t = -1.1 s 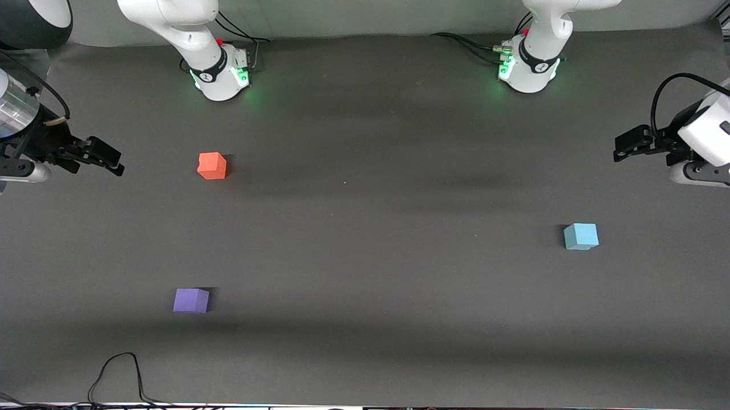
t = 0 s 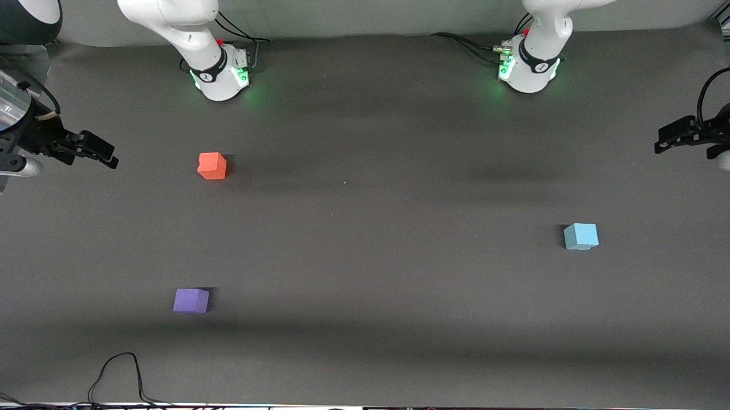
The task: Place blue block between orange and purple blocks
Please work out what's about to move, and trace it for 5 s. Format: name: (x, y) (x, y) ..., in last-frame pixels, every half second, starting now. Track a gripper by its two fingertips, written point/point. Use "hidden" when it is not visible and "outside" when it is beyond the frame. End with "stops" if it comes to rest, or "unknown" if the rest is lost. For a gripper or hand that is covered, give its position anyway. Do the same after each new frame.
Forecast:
light blue block: (581, 236) (581, 236) (581, 236) (581, 236) (581, 236) (585, 239) (589, 228) (486, 207) (387, 191) hidden hidden
robot's left gripper: (658, 148)/(707, 153) (630, 176)/(673, 181) (587, 217)/(622, 221) (570, 234)/(602, 237) (567, 236)/(593, 238) (574, 239)/(593, 241) (595, 226)/(618, 227) (467, 208)/(490, 206) (354, 193)/(374, 191) (337, 200)/(354, 199) (331, 202)/(358, 201)
robot's right gripper: (75, 161)/(115, 165) (78, 176)/(118, 179) (79, 174)/(119, 176) (79, 164)/(120, 166) (78, 165)/(118, 167) (77, 171)/(118, 172) (78, 163)/(118, 165) (76, 162)/(117, 164) (78, 176)/(119, 178) (80, 179)/(121, 181) (84, 174)/(124, 175)

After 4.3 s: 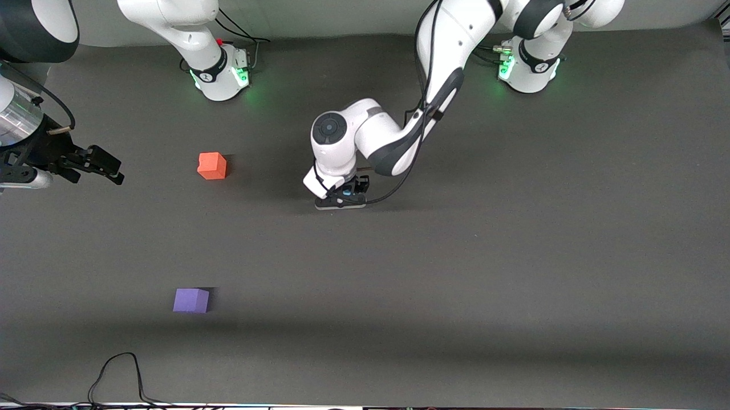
light blue block: hidden hidden (346, 200) (346, 200) (346, 200) hidden (346, 200) (332, 207) (238, 218) (193, 222) (198, 228)
robot's left gripper: (336, 196)/(353, 195) (335, 202)/(355, 201) (335, 209)/(366, 205) (435, 230)/(472, 227) (554, 202)/(593, 203) (601, 176)/(645, 177) (614, 163)/(662, 163) (613, 161)/(662, 163) (619, 153)/(669, 155) (621, 151)/(671, 153) (624, 151)/(675, 153)
robot's right gripper: (80, 179)/(120, 181) (84, 175)/(124, 177) (94, 174)/(135, 174) (194, 183)/(233, 180) (290, 202)/(326, 201) (326, 206)/(356, 207) (334, 198)/(362, 199) (329, 203)/(347, 205) (237, 212)/(259, 213) (166, 219)/(186, 219) (191, 226)/(208, 226)

